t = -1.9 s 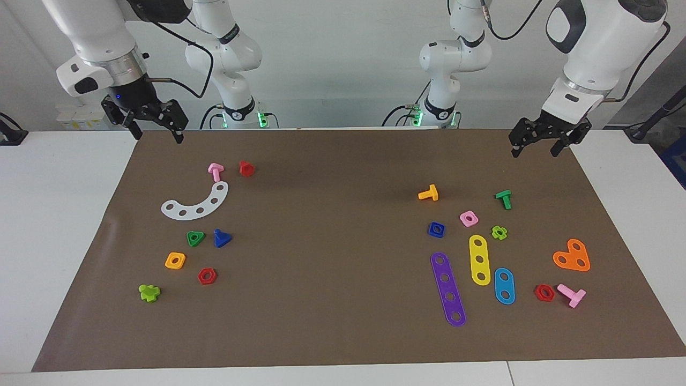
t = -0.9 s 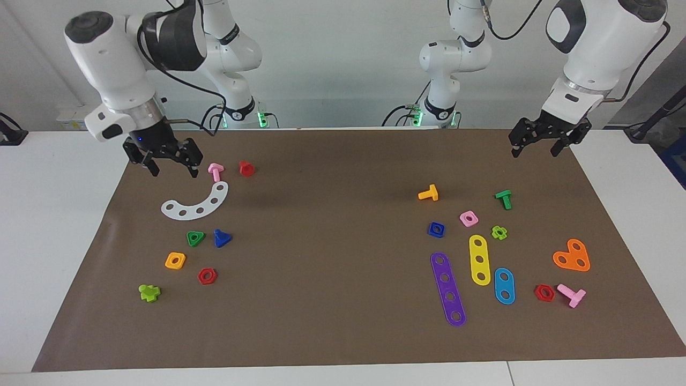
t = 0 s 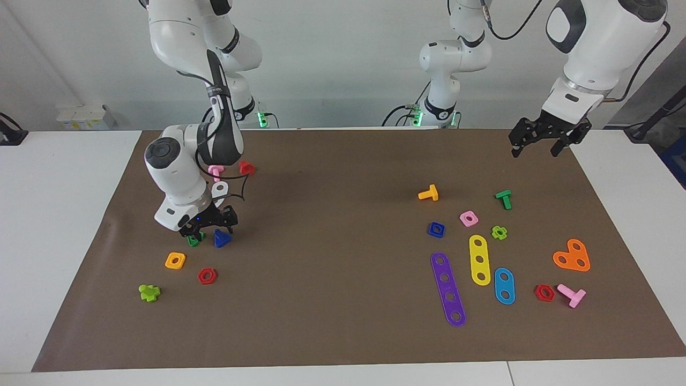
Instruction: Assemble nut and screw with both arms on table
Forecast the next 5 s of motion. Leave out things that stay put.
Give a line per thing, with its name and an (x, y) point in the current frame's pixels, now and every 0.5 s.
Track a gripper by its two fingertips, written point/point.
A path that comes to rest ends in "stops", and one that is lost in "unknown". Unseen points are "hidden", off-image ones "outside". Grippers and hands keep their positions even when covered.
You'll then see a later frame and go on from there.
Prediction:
blue triangular-head screw: (222, 238) (221, 238) (221, 238) (220, 239) (227, 236) (274, 226) (328, 220) (347, 223) stops
robot's left gripper: (518, 154)/(554, 152) (518, 154)/(554, 152) (518, 154)/(554, 152) (518, 154)/(554, 152) (518, 154)/(554, 152) (518, 154)/(554, 152) (518, 154)/(554, 152) (518, 154)/(554, 152) (516, 153)/(553, 152) (515, 152)/(552, 151) (496, 159)/(532, 160)
robot's right gripper: (200, 238)/(229, 231) (208, 242)/(227, 237) (212, 241)/(225, 237) (214, 240)/(223, 238) (215, 238)/(222, 236) (264, 227)/(271, 228) (325, 217)/(332, 218) (345, 224)/(351, 226) (343, 224)/(355, 227) (316, 210)/(346, 220) (246, 212)/(280, 220)

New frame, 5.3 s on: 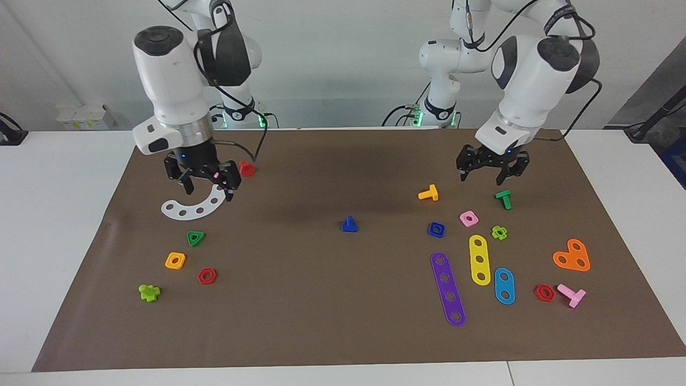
blue square nut: (436, 229) (436, 229) (436, 229) (436, 229) (436, 229) (436, 229) (437, 229) (439, 230) (414, 225) (377, 215) (356, 214)
robot's left gripper: (464, 179)/(498, 182) (440, 210)/(470, 214) (435, 227)/(462, 233) (425, 229)/(451, 236) (426, 226)/(449, 234) (427, 225)/(446, 232) (430, 227)/(443, 232) (432, 227)/(447, 232) (407, 225)/(422, 225) (369, 214)/(383, 213) (346, 214)/(360, 213)
robot's right gripper: (191, 192)/(228, 198) (136, 155)/(174, 160) (131, 145)/(170, 149) (132, 145)/(171, 149) (135, 144)/(174, 147) stops

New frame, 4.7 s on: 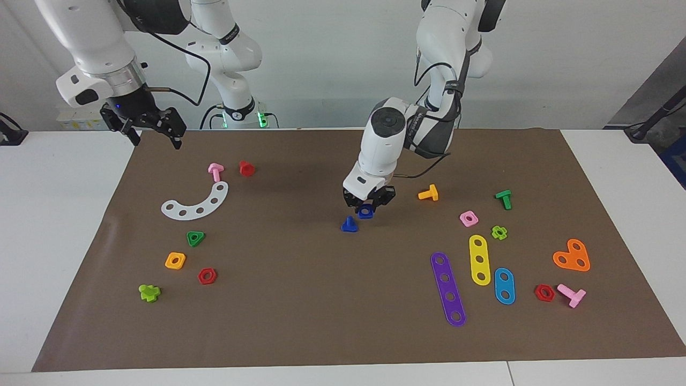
blue square nut: (366, 211) (353, 215) stops
robot's left gripper: (357, 211)/(371, 211) (345, 216)/(360, 215) stops

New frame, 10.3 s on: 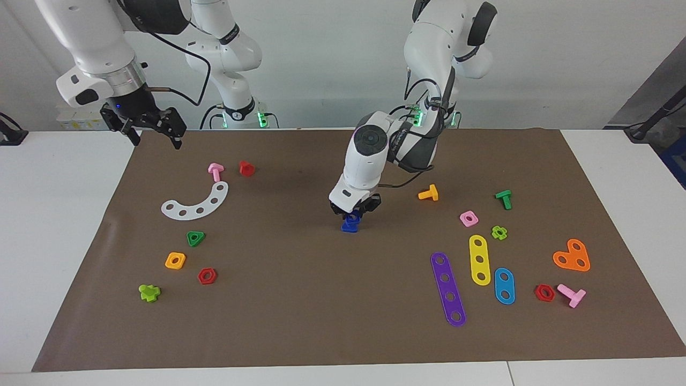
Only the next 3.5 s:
robot's left gripper: (344, 217)/(358, 216) (343, 220)/(357, 219) (342, 222)/(356, 220) (342, 222)/(356, 221) (337, 222)/(361, 220) (365, 222)/(391, 217) (468, 187)/(501, 182) (498, 146)/(532, 138)

